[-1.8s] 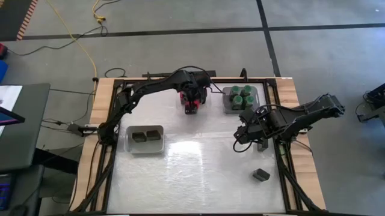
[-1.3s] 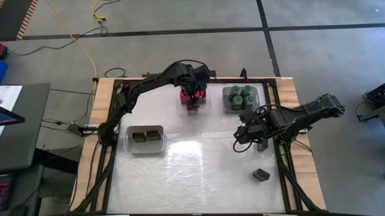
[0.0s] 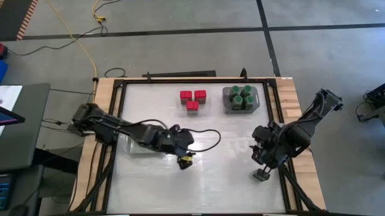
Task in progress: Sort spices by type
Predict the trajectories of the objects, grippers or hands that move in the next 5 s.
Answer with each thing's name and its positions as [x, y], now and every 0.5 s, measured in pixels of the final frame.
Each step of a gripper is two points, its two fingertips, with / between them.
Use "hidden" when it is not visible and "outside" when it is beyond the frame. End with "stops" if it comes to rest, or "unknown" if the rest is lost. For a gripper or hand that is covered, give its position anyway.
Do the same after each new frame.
black spice tin: [261, 175] [261, 175] [261, 175] hidden hidden hidden hidden [200, 152] [199, 154] stops
robot's left gripper: [191, 141]/[195, 153] [182, 138]/[184, 151] [174, 136]/[175, 149] [174, 136]/[175, 148] [174, 136]/[176, 148] [174, 136]/[176, 149] [173, 136]/[176, 147] [172, 136]/[175, 147] [165, 137]/[168, 149] [168, 136]/[171, 147] [188, 142]/[188, 154]
robot's right gripper: [250, 146]/[256, 135] [239, 152]/[245, 142] [245, 163]/[252, 153] [262, 184]/[268, 174] [261, 180]/[267, 171] [261, 178]/[264, 173] [238, 159]/[240, 154] [204, 155]/[205, 149] [196, 161]/[198, 151] [208, 155]/[211, 143] [226, 159]/[231, 149]

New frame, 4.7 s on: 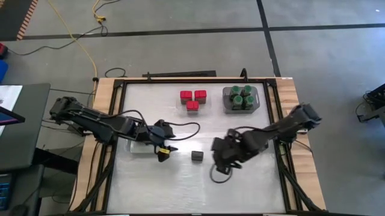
robot's left gripper: [175, 137]/[177, 148] [195, 144]/[195, 157] [202, 148]/[202, 160] [198, 148]/[198, 159] [198, 150]/[198, 161] [198, 150]/[198, 160] [197, 154]/[197, 159] [179, 143]/[179, 148] [148, 138]/[148, 143] [139, 139]/[139, 144] [138, 141]/[138, 146]
robot's right gripper: [217, 158]/[221, 146] [229, 158]/[234, 147] [236, 161]/[240, 150] [240, 163]/[242, 151] [240, 163]/[242, 151] [240, 162]/[242, 151] [238, 160]/[241, 149] [226, 157]/[229, 146] [221, 145]/[226, 137] [219, 138]/[225, 131] [218, 133]/[224, 126]

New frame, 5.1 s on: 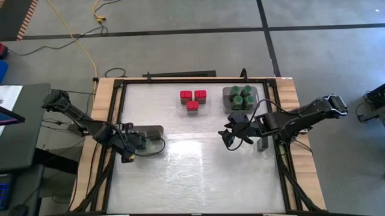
robot's left gripper: [139, 142]/[139, 147] [139, 142]/[139, 147] [139, 144]/[139, 148] [139, 144]/[139, 148] [139, 143]/[139, 149] [139, 143]/[139, 149] [140, 143]/[139, 149] [140, 143]/[140, 149] [141, 143]/[141, 150] [141, 141]/[140, 148] [147, 140]/[146, 147]
robot's right gripper: [218, 133]/[224, 126] [218, 133]/[224, 126] [218, 133]/[224, 126] [218, 133]/[224, 126] [218, 133]/[224, 126] [218, 133]/[224, 126] [218, 133]/[224, 126] [218, 133]/[224, 126] [218, 133]/[224, 126] [218, 133]/[224, 126] [233, 129]/[242, 125]

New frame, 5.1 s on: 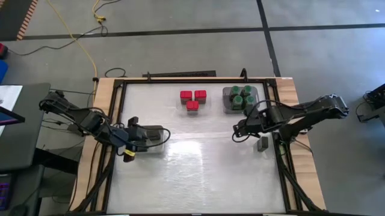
black spice tin: [262, 144] hidden hidden hidden hidden hidden hidden [175, 131] [178, 132] hidden [186, 151]
robot's left gripper: [149, 139]/[148, 147] [149, 139]/[149, 147] [149, 139]/[149, 147] [149, 139]/[148, 147] [149, 137]/[149, 145] [149, 137]/[149, 145] [148, 136]/[148, 144] [139, 133]/[138, 141] [141, 134]/[141, 141] [142, 136]/[142, 143] [144, 137]/[144, 144]
robot's right gripper: [238, 129]/[248, 125] [256, 137]/[267, 135] [258, 139]/[270, 140] [261, 141]/[273, 143] [261, 141]/[272, 143] [262, 140]/[269, 141] [243, 135]/[248, 135] [195, 128]/[199, 124] [179, 131]/[181, 126] [183, 149]/[184, 143] [183, 151]/[185, 141]

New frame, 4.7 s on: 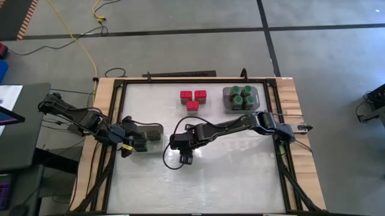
black spice tin: hidden [186, 151] [186, 151] [186, 151] [186, 151] [186, 151] [186, 151] [186, 151] [185, 150] [177, 145] [158, 142]
robot's left gripper: [143, 136]/[143, 143] [147, 136]/[148, 143] [164, 139]/[165, 146] [188, 144]/[187, 151] [190, 147]/[189, 154] [189, 146]/[188, 153] [187, 147]/[187, 154] [189, 147]/[189, 154] [186, 148]/[186, 153] [176, 141]/[175, 146] [154, 139]/[154, 144]
robot's right gripper: [182, 151]/[184, 143] [190, 146]/[192, 135] [219, 146]/[224, 137] [230, 149]/[235, 140] [232, 150]/[237, 140] [232, 149]/[236, 139] [231, 148]/[236, 138] [231, 148]/[236, 138] [231, 148]/[235, 139] [227, 149]/[231, 140] [220, 144]/[225, 135]

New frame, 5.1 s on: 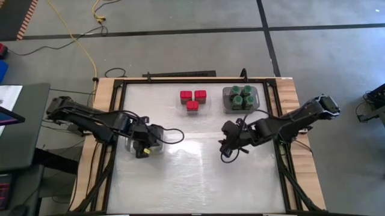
robot's left gripper: [152, 138]/[152, 143] [152, 140]/[152, 145] [153, 141]/[153, 146] [154, 141]/[153, 146] [154, 141]/[153, 146] [153, 141]/[153, 146] [153, 141]/[153, 147] [156, 140]/[156, 147] [156, 138]/[156, 144] [163, 134]/[162, 142] [159, 132]/[158, 139]
robot's right gripper: [218, 142]/[224, 134] [214, 136]/[220, 129] stops

